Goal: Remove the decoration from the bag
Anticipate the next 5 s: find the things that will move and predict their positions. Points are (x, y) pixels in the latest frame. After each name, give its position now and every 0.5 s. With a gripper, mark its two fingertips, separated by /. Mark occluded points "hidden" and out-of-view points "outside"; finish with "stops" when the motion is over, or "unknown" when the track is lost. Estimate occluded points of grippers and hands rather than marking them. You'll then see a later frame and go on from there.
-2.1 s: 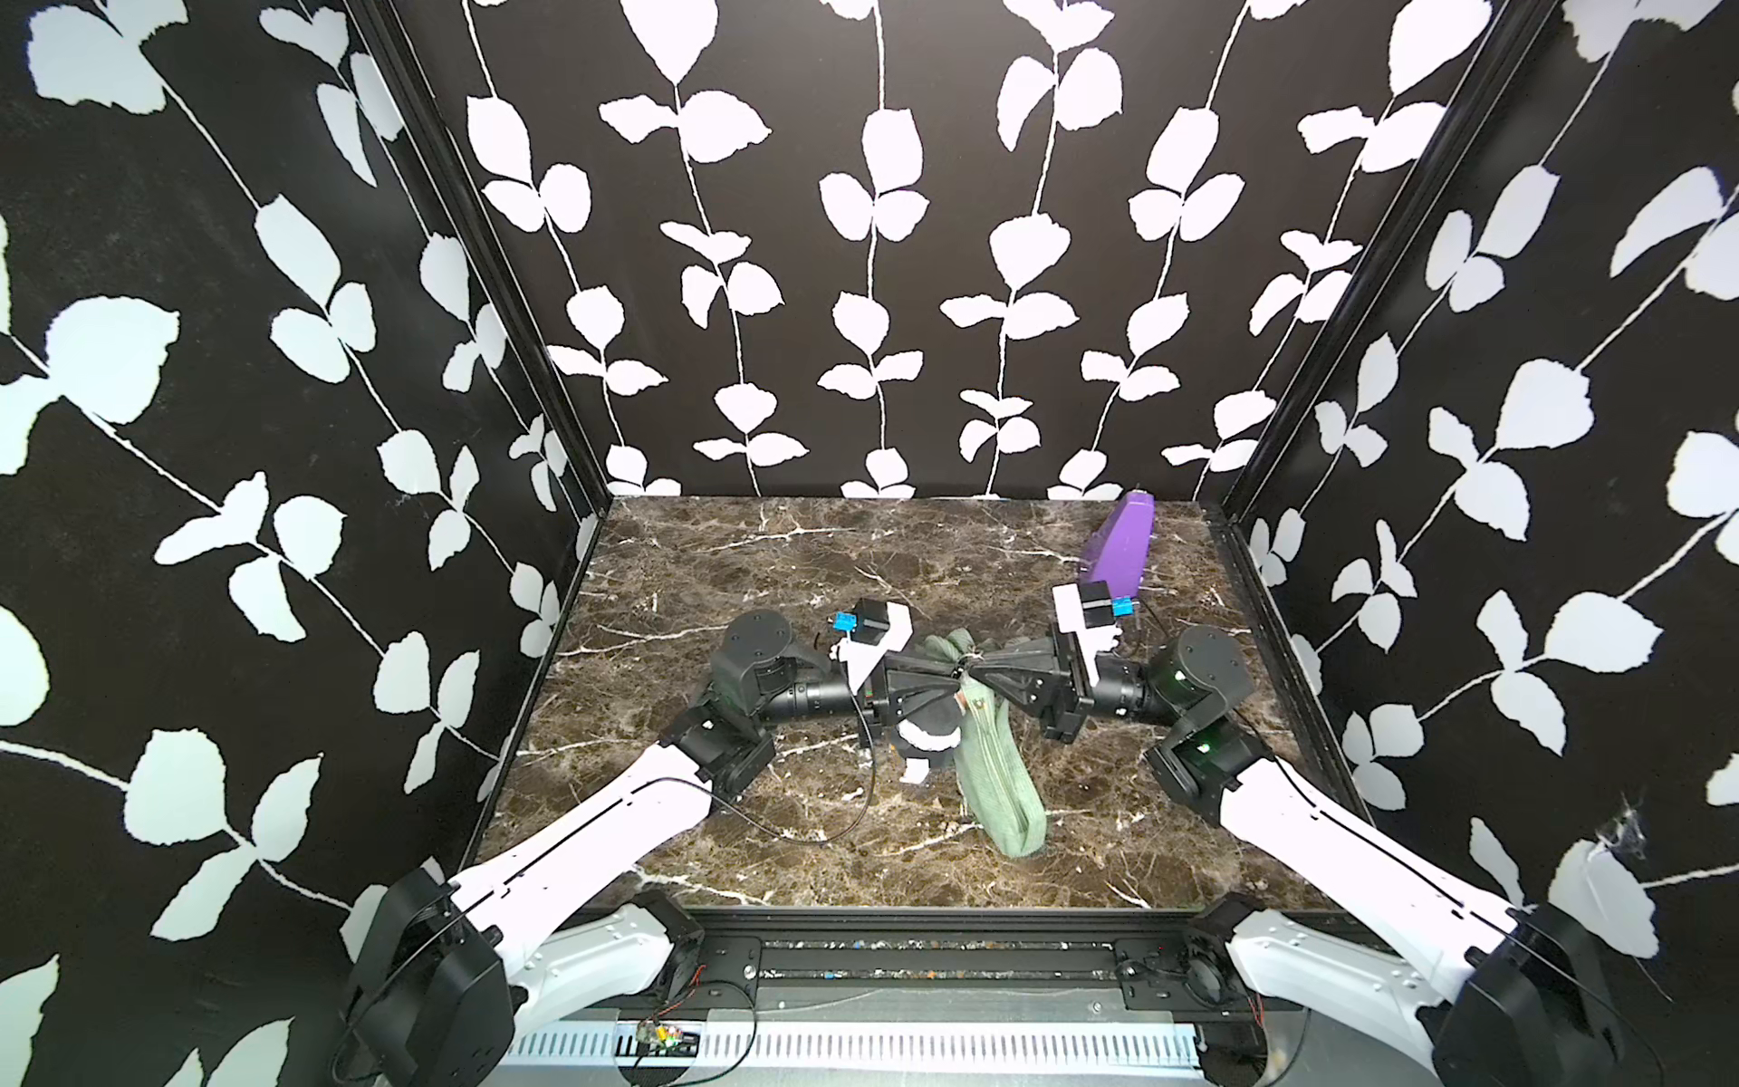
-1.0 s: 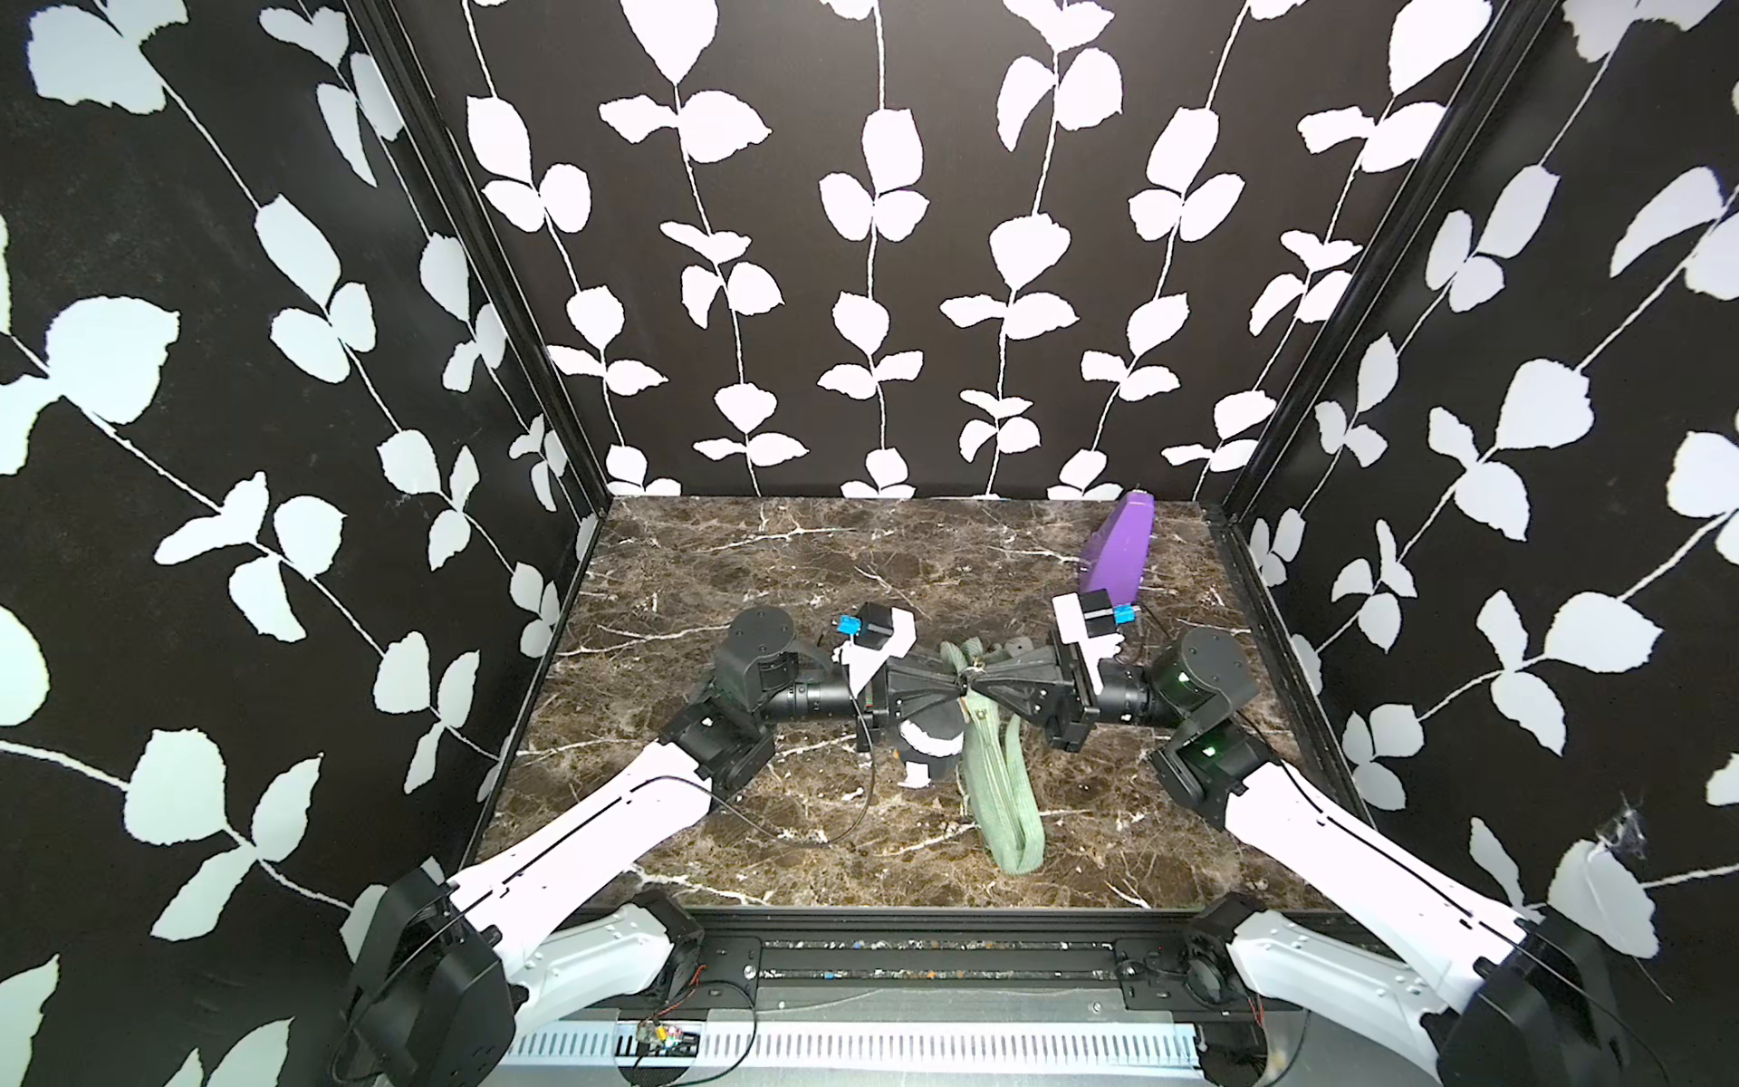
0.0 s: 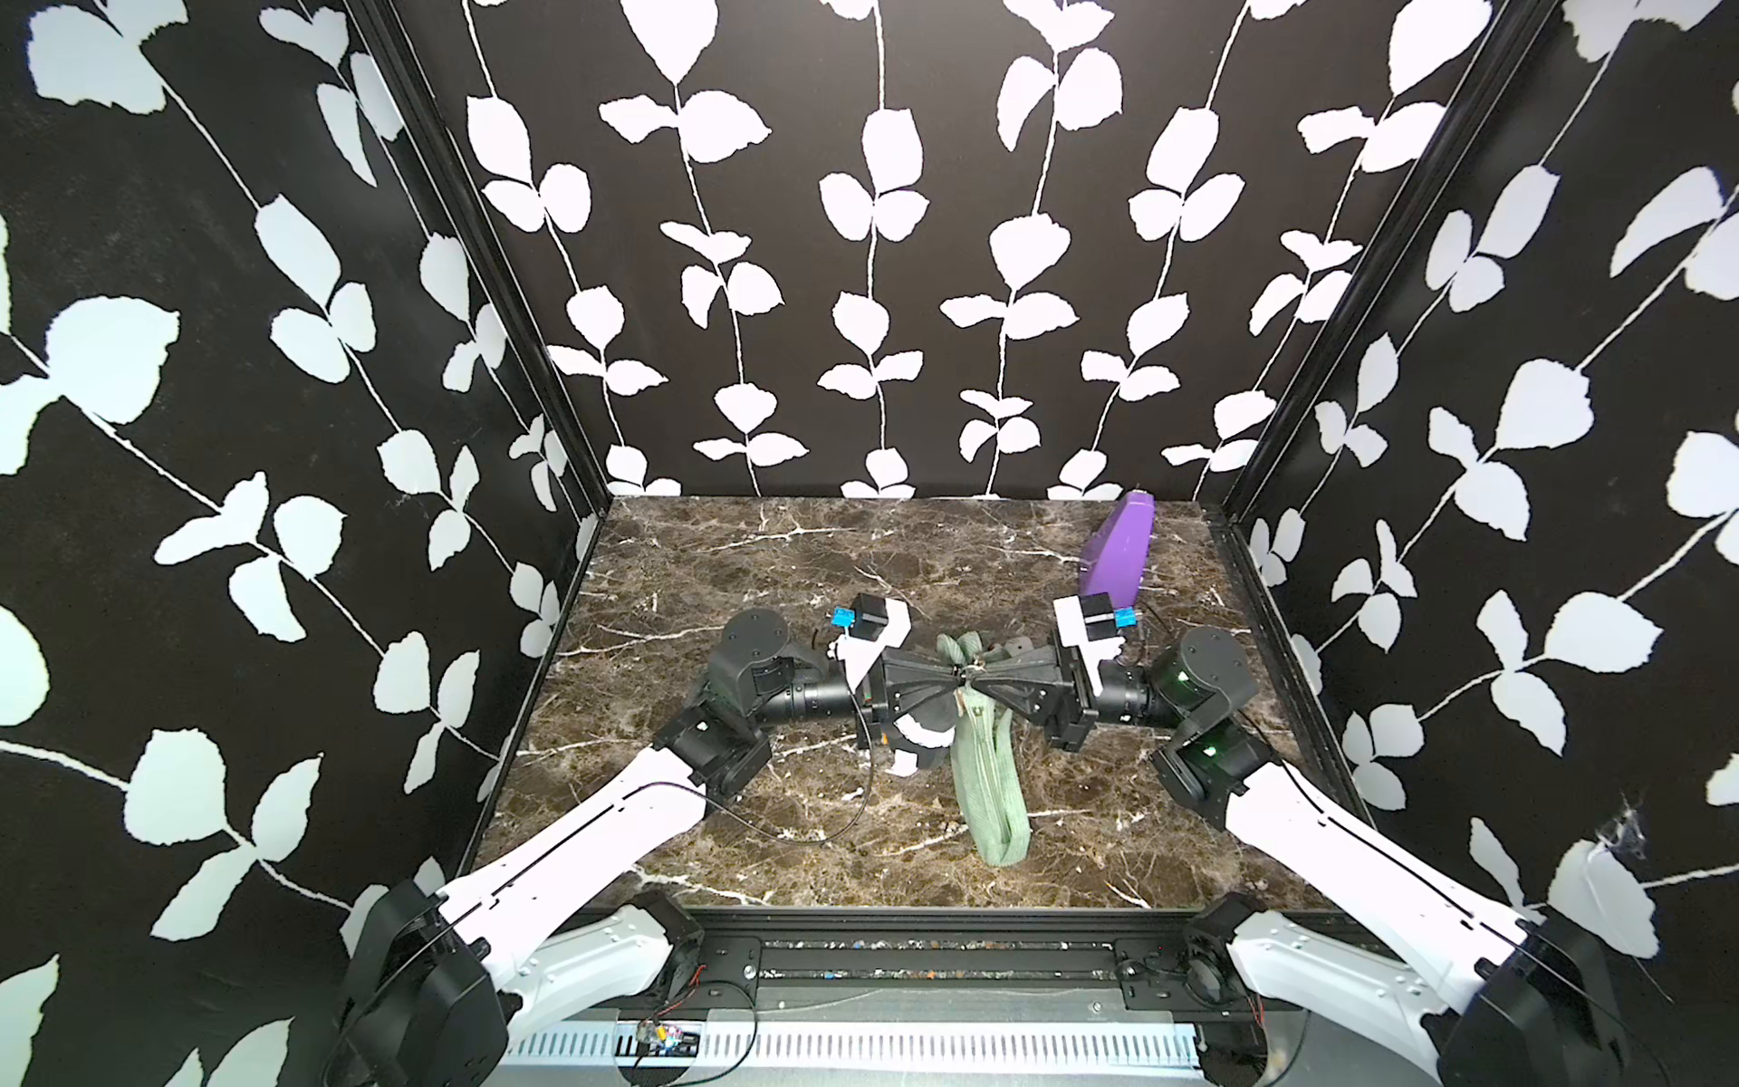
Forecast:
green fabric bag: (989, 764) (986, 755) (977, 754) (977, 744) (985, 728) (999, 727) (1031, 779) (1022, 750) (1030, 751) (1073, 759) (1008, 751)
black and white penguin plush keychain: (921, 726) (921, 723) (912, 723) (907, 706) (906, 674) (903, 648) (889, 651) (883, 643) (882, 621) (872, 632) (834, 644)
left gripper: (959, 671)/(959, 682) (959, 669)/(959, 679) (955, 667)/(955, 678) (946, 659)/(944, 670) (931, 645)/(926, 658) (917, 635)/(907, 648) (905, 645)/(892, 653) (899, 636)/(885, 644) (894, 602)/(880, 613) (886, 614)/(873, 624) (849, 628)/(838, 639)
right gripper: (967, 669)/(967, 679) (967, 666)/(967, 677) (964, 673)/(962, 688) (971, 673)/(969, 688) (988, 666)/(987, 679) (1005, 662)/(1005, 673) (1017, 668)/(1017, 679) (1020, 666)/(1020, 677) (1032, 665)/(1032, 676) (1066, 659)/(1066, 670) (953, 642)/(956, 653)

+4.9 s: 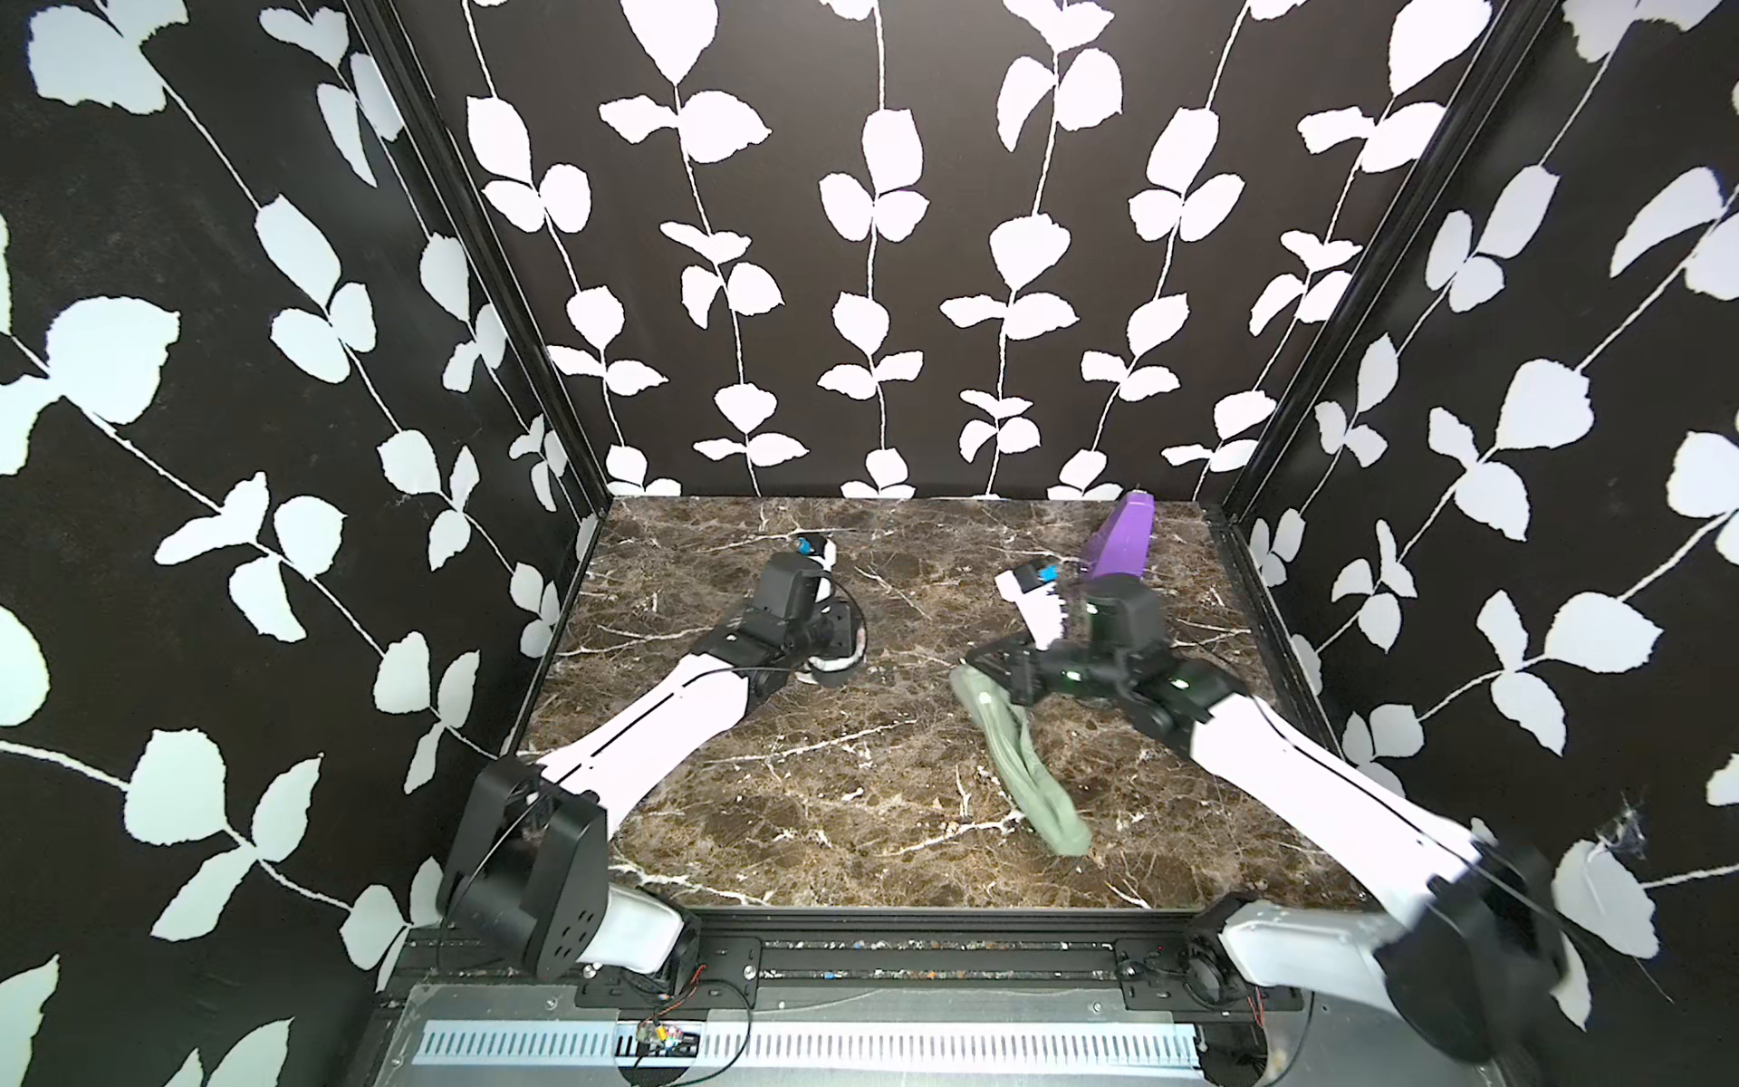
green fabric bag: (1019, 761) (940, 689) (904, 678) (897, 700) stops
black and white penguin plush keychain: (837, 644) (816, 648) (793, 660) (795, 662) (810, 672) (834, 688) (825, 683) (795, 661) stops
left gripper: (851, 628)/(840, 639) (836, 628)/(825, 639) (816, 638)/(807, 649) (821, 637)/(813, 648) (839, 630)/(832, 642) (864, 620)/(859, 633) (874, 651)/(866, 664) (854, 655)/(848, 673) (780, 626)/(774, 658) (733, 641)/(730, 672) (734, 669)/(731, 694)
right gripper: (965, 652)/(967, 663) (883, 584)/(886, 595) (846, 582)/(853, 594) (865, 582)/(888, 610) (865, 603)/(893, 635) (853, 639)/(878, 666) (887, 629)/(918, 663) (974, 628)/(992, 665) (1083, 659)/(1091, 690) (1121, 666)/(1124, 696) (1118, 664)/(1121, 694)

